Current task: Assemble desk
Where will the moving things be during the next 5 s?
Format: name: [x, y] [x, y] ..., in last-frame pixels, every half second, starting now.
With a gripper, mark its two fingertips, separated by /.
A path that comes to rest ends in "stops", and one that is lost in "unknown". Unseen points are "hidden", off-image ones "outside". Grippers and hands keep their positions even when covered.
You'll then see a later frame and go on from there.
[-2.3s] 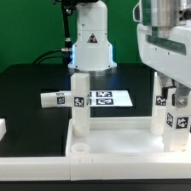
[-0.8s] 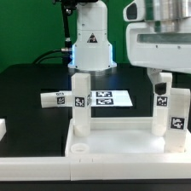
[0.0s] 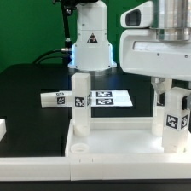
gripper: [168, 103]/[185, 106] [170, 102]/[178, 107] [175, 102]/[175, 107] [173, 98]/[173, 107] [165, 75]/[173, 83] [162, 76]/[171, 83] [151, 71]/[162, 78] [108, 57]/[125, 59] [93, 58]/[110, 58] [56, 69]/[67, 71] [42, 78]/[51, 82]

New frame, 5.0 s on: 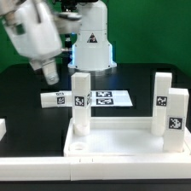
white desk leg: [64, 99] [64, 99] [64, 99] [64, 99] [64, 99] [64, 99] [64, 99] [60, 95] [49, 85] [39, 82] [29, 85]
gripper: [42, 78]/[51, 82] [37, 82]/[43, 88] [36, 86]/[40, 92] [35, 85]/[38, 94] [41, 88]/[43, 98] [47, 90]/[49, 100] [48, 93]/[49, 105] [48, 98]/[49, 105] [42, 93]/[42, 97] [30, 84]/[31, 87] [8, 78]/[12, 79]

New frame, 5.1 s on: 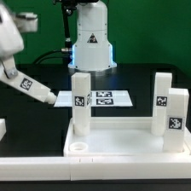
white desk leg: [27, 85] [42, 86] [57, 87] [66, 89] [69, 93] [69, 98] [74, 107] [77, 110] [78, 110] [76, 114] [74, 116]
white desk leg: [161, 102] [161, 102] [161, 102] [161, 102] [161, 102] [161, 102] [161, 102] [161, 102] [161, 102] [160, 102] [158, 101]
gripper: [6, 75]/[11, 75] [6, 74]/[13, 75] [44, 65]/[56, 64] [53, 66]/[68, 66] [57, 69]/[73, 70] [59, 75]/[76, 76] [66, 84]/[83, 85] [70, 87]/[87, 88] [70, 86]/[86, 88] [68, 91]/[84, 93] [68, 92]/[84, 94]

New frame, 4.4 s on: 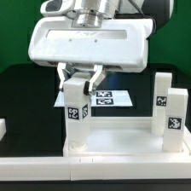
white desk leg: [175, 120] [173, 119] [173, 119] [173, 119] [173, 119] [173, 119] [172, 119] [172, 116] [172, 114] stops
white desk leg: [77, 113] [75, 115] [68, 118] [68, 118] [68, 118] [68, 118] [68, 117] [71, 117] [72, 117] [76, 116] [78, 116]
white desk leg: [81, 102] [78, 102] [78, 102] [78, 102] [78, 102] [78, 102] [79, 102] [76, 102] [74, 103] stops
white desk leg: [161, 102] [158, 101] [158, 101] [158, 101] [158, 101] [158, 101] [158, 101] [154, 99] [151, 98] stops
white desk top: [127, 139] [124, 138] [124, 138] [124, 138] [124, 138] [124, 138] [123, 138] [122, 137] [121, 136] stops
gripper: [69, 91]/[85, 92] [68, 92]/[84, 94] [58, 90]/[92, 94] [44, 86]/[80, 90] [41, 86]/[75, 90] [45, 93]/[79, 99] [54, 94]/[68, 97] [61, 95]/[70, 100] [67, 93]/[65, 97] [78, 91]/[72, 95] [81, 89]/[79, 98]

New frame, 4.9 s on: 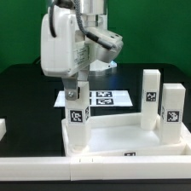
gripper: [79, 91]/[75, 96] [75, 88]/[89, 99] [60, 88]/[95, 96] [71, 90]/[84, 95] [72, 93]/[76, 97] [75, 92]/[72, 96] [76, 89]/[91, 97] [64, 90]/[92, 97] [56, 92]/[90, 97] [62, 94]/[82, 97] [70, 95]/[76, 98]

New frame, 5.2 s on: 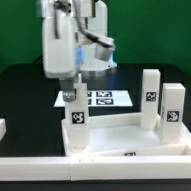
gripper: [72, 95]/[70, 98] [83, 94]/[72, 100] [77, 94]/[83, 101] [65, 98]/[94, 103] [70, 100]/[83, 102] [72, 99]/[73, 103] [75, 99]/[69, 104] [83, 100]/[70, 104] [86, 100]/[82, 109] [66, 99]/[86, 106] [68, 100]/[80, 105]

